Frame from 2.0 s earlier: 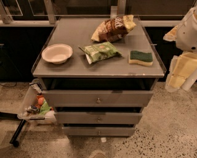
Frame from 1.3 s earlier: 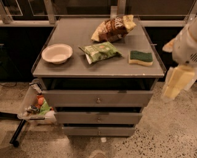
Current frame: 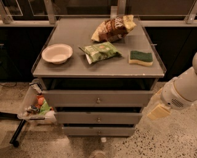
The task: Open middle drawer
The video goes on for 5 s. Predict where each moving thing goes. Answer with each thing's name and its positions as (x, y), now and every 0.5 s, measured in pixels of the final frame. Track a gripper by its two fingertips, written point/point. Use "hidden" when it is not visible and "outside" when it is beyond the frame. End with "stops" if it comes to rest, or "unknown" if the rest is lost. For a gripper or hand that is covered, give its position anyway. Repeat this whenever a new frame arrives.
robot gripper with yellow fingers: (147, 117)/(152, 99) (148, 112)/(149, 105) (145, 118)/(145, 116) (139, 131)/(140, 129) (133, 130)/(135, 127) (130, 135)/(131, 133) (127, 140)/(128, 138) (123, 139)/(125, 136) (122, 135)/(123, 133) (122, 130)/(124, 128) (122, 125)/(124, 123)

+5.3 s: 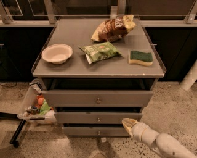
gray drawer with metal knob: (98, 116) (98, 116) (98, 116) (98, 116) (98, 116) (98, 116) (98, 116) (98, 118) (98, 120) (98, 120) (98, 122)
robot gripper with yellow fingers: (122, 121)/(124, 119) (123, 117)/(125, 115) (125, 113)/(127, 111) (124, 109)/(126, 107) (125, 107)/(127, 105) (124, 107)/(126, 105) (119, 108)/(121, 107) (119, 111)/(121, 110) (120, 114)/(121, 112) (120, 115)/(122, 113) (121, 116)/(122, 114)

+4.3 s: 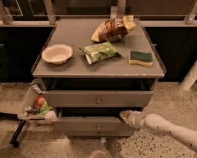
gray drawer with metal knob: (98, 120) (98, 122) (98, 122) (98, 122) (98, 123) (98, 124) (98, 126) (98, 128) (97, 129) stops
robot gripper with yellow fingers: (120, 114)/(121, 112) (121, 116)/(122, 114) (122, 117)/(123, 115) (123, 117)/(124, 116) (122, 119)/(123, 117) (121, 121)/(122, 119) (119, 124)/(120, 122) (117, 128)/(119, 125) (117, 130)/(118, 127) (116, 132)/(118, 129) (116, 132)/(117, 129)

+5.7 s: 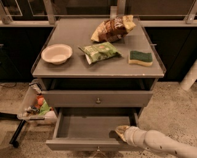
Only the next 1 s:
robot gripper with yellow fingers: (115, 130)/(117, 127) (120, 124)/(121, 122) (126, 123)/(128, 120)

